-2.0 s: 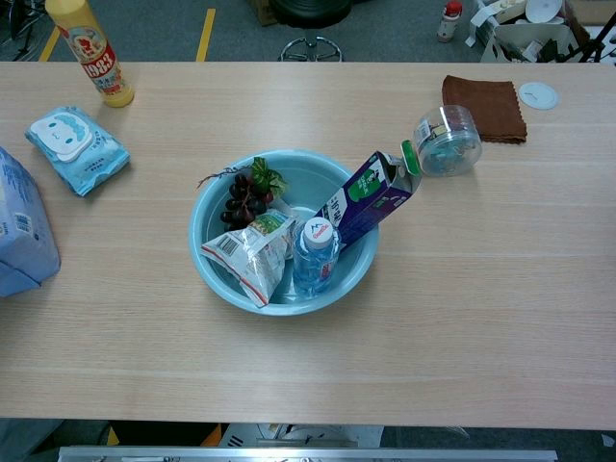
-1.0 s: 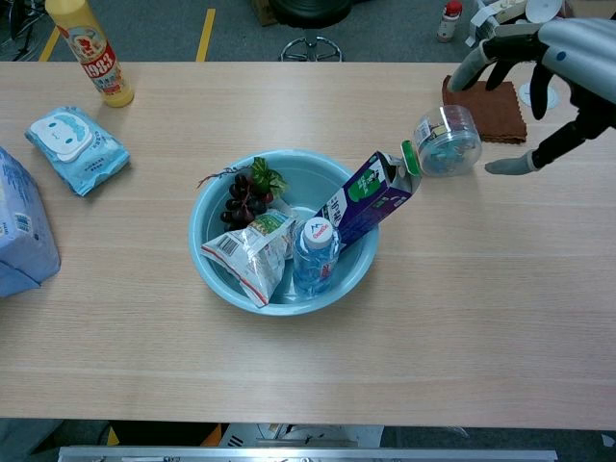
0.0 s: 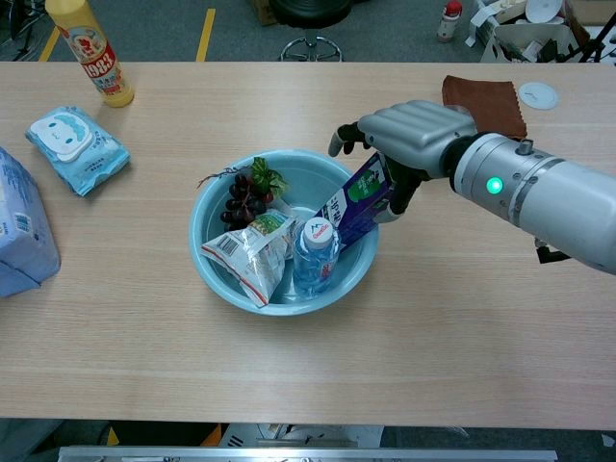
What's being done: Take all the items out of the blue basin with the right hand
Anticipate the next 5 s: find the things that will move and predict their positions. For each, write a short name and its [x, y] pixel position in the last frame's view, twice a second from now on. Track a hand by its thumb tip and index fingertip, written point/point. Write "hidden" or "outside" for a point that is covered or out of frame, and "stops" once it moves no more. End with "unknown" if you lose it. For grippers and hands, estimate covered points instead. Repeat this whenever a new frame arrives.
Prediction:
purple toothpaste box: [364, 202] [362, 200] [365, 187] [429, 118] [454, 103] [426, 132] [403, 170] [399, 184] stops
right robot hand: [375, 219]/[332, 154] [366, 209]/[354, 179] [369, 191]/[372, 175] [442, 120]/[449, 101] [466, 104]/[476, 87] [428, 136]/[432, 119] [411, 168]/[390, 100] [389, 200]/[340, 95] [367, 265]/[294, 165] [352, 289]/[283, 198] [333, 282]/[289, 236]

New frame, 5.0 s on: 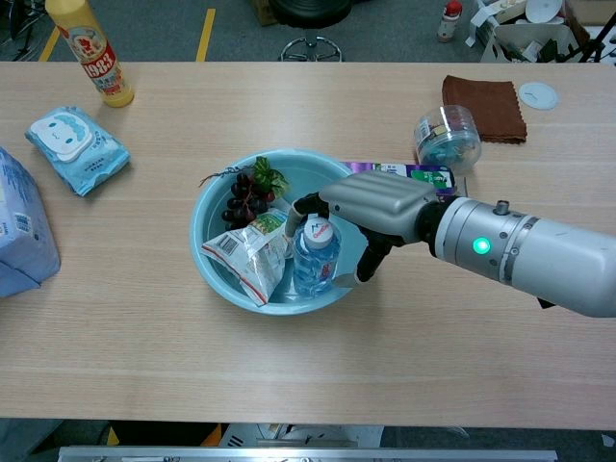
clear water bottle: [315, 257] [318, 259] [319, 221] [353, 104] [384, 88] [381, 110] [377, 119] [372, 116] stops
right robot hand: [333, 282]/[289, 236] [333, 272]/[294, 238] [333, 229]/[301, 191] [368, 110]/[346, 60] [392, 90]/[383, 42] [384, 110]/[377, 67] [382, 120]/[373, 73] [376, 128]/[357, 48] [343, 164]/[286, 52] [318, 236]/[240, 142] [301, 272]/[224, 197]

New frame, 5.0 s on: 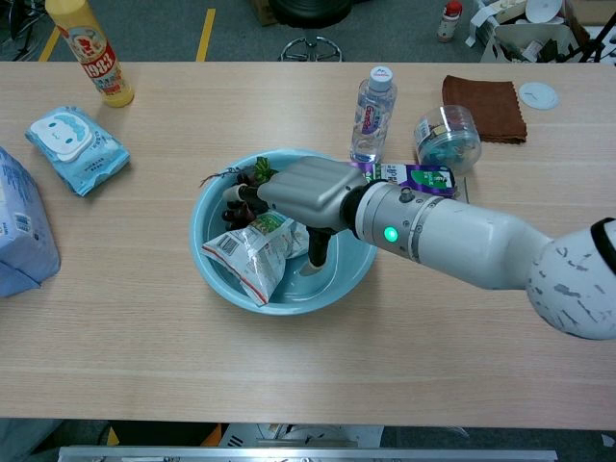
white snack bag: [264, 248] [267, 252] [275, 244] [287, 138] [287, 95] [279, 125] [270, 133] [266, 136] stops
bunch of dark grapes: [249, 198] [249, 199] [258, 219] [258, 219] [258, 219] [258, 219] [258, 219] [258, 219] [258, 219] [258, 220] [256, 225]
right robot hand: [301, 272]/[224, 197] [282, 274]/[242, 228] [287, 254]/[252, 211] [303, 148]/[274, 99] [296, 100]/[274, 48] [291, 113]/[265, 65] [278, 170]/[237, 118] [271, 230]/[226, 184] [278, 252]/[235, 210] [284, 256]/[239, 218] [292, 263]/[244, 223]

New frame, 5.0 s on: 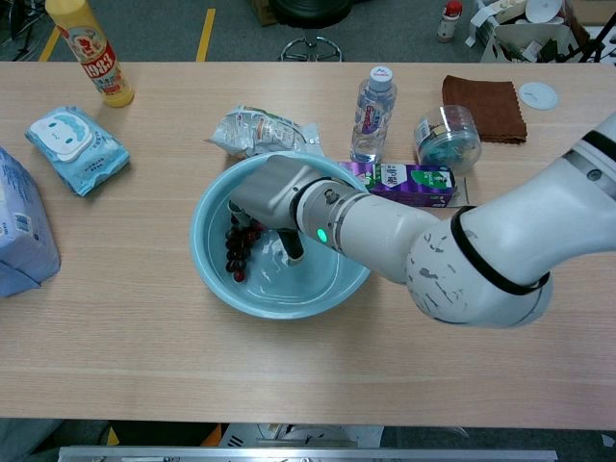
bunch of dark grapes: [256, 225] [255, 226] [264, 236] [269, 239] [269, 239] [269, 239] [270, 239] [275, 242] [269, 242] [260, 229] [254, 198]
right robot hand: [292, 263]/[244, 223] [266, 253]/[225, 216] [279, 263]/[238, 229] [292, 252]/[247, 214] [291, 256]/[244, 218] [285, 258]/[246, 230] [283, 254]/[254, 232] [285, 256]/[258, 235] [279, 250]/[253, 230] [273, 234]/[248, 210] [273, 201]/[245, 173]

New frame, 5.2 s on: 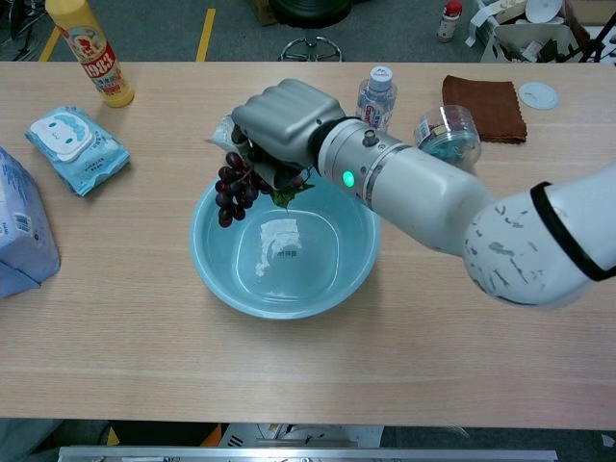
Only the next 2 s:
bunch of dark grapes: [253, 184] [295, 108] [287, 110] [308, 165] [308, 165]
right robot hand: [274, 186]/[245, 157] [310, 111]/[289, 78] [303, 100]/[280, 65] [336, 78]/[306, 11] [500, 81]/[476, 23]

